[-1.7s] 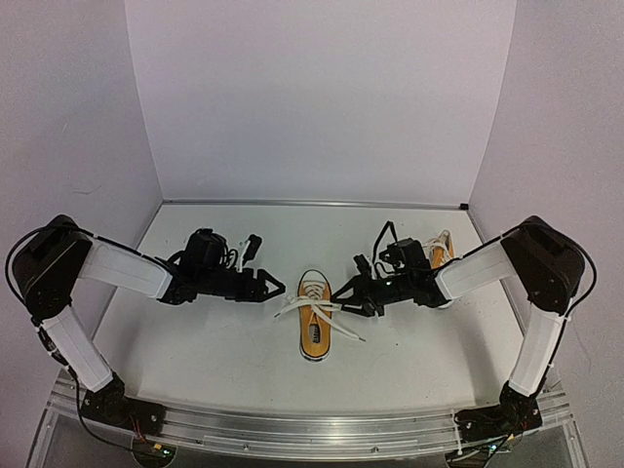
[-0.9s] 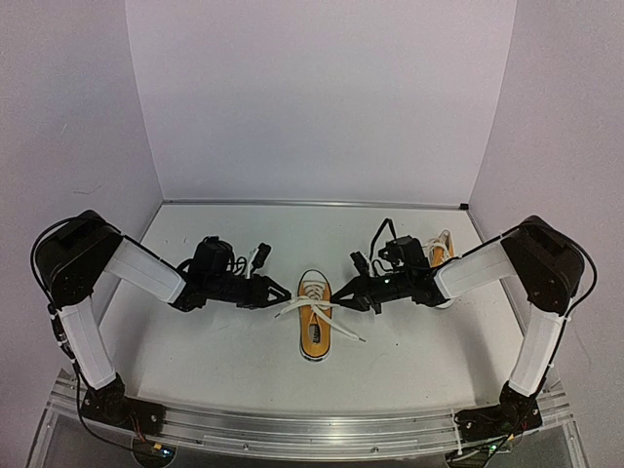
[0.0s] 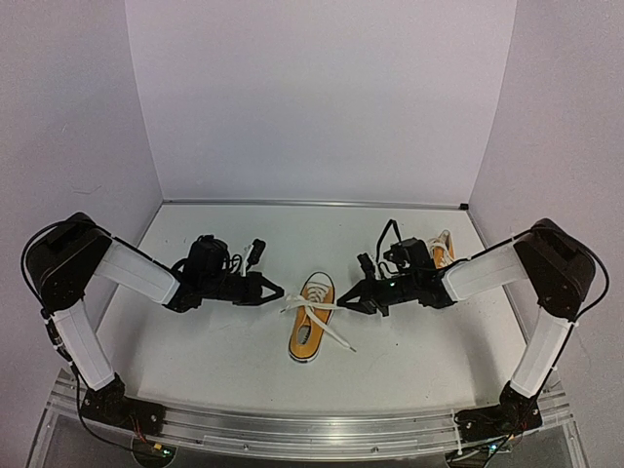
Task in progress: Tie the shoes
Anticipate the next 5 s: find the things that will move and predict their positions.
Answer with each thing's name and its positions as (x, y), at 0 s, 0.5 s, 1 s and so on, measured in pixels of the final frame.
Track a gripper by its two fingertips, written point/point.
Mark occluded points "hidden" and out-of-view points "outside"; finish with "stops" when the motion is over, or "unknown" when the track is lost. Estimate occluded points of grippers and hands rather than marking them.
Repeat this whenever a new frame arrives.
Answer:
left gripper: (284, 294)/(284, 291) (280, 306)/(280, 302) (275, 318)/(275, 313) (285, 316)/(284, 312) (293, 314)/(292, 310) (292, 313)/(291, 310) (288, 310)/(287, 307) (278, 305)/(277, 302) (270, 307)/(269, 304) (261, 308)/(260, 304) (263, 308)/(262, 305)
right gripper: (336, 304)/(336, 301) (344, 310)/(340, 304) (351, 315)/(343, 307) (351, 324)/(341, 317) (344, 326)/(333, 319) (331, 317)/(321, 310) (330, 314)/(320, 307) (335, 312)/(325, 305) (336, 307)/(326, 299) (331, 305)/(320, 296) (325, 305)/(318, 297)

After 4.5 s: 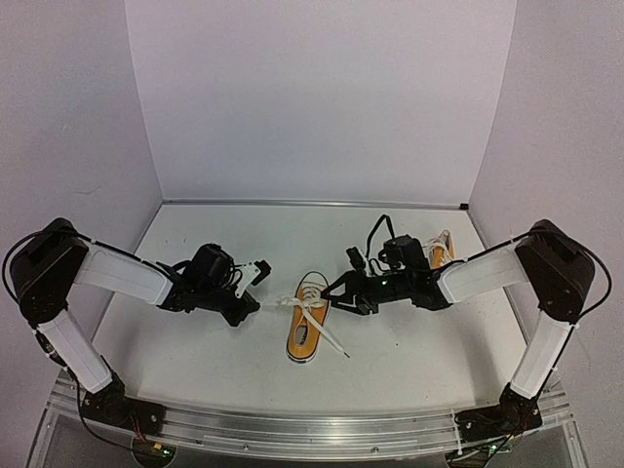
orange sneaker with white laces: (308, 317) (308, 317) (308, 317) (308, 317) (308, 317) (308, 317) (296, 314) (295, 315) (301, 318) (307, 322) (307, 322)
left gripper: (260, 308)/(259, 304) (263, 308)/(262, 305) (266, 309)/(265, 305) (268, 309)/(268, 305) (278, 303)/(278, 299) (289, 297)/(289, 293) (276, 293)/(276, 289) (271, 285)/(271, 280) (286, 293)/(286, 288) (301, 302)/(300, 297) (308, 309)/(307, 304)
right gripper: (331, 305)/(320, 295) (325, 305)/(318, 297) (319, 304)/(315, 298) (313, 303)/(313, 299) (314, 305)/(314, 301) (316, 307)/(316, 303) (323, 306)/(323, 303) (327, 310)/(327, 306) (334, 302)/(334, 298) (340, 295)/(340, 291) (340, 295)/(340, 292)

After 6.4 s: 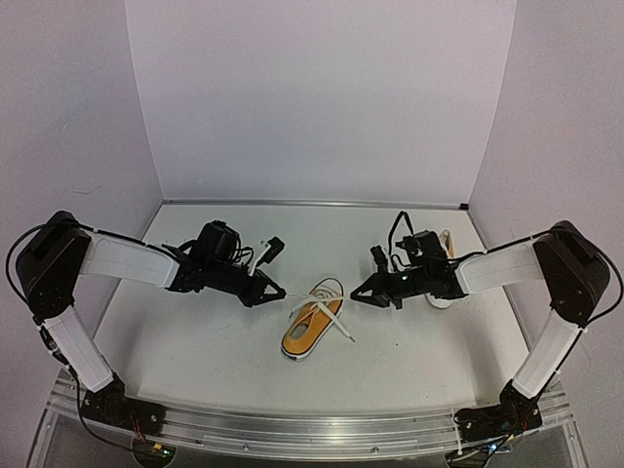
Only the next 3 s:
orange sneaker with white laces: (313, 319) (323, 317) stops
left gripper: (286, 296)/(285, 292) (292, 299)/(292, 295) (290, 300)/(290, 296) (285, 302)/(285, 297) (282, 304)/(282, 299) (281, 269)/(281, 265) (255, 253)/(255, 249)
right gripper: (350, 297)/(350, 294) (350, 286)/(350, 283) (357, 301)/(357, 297) (360, 308)/(360, 304) (361, 310)/(361, 306) (366, 278)/(354, 269) (377, 267)/(365, 259)

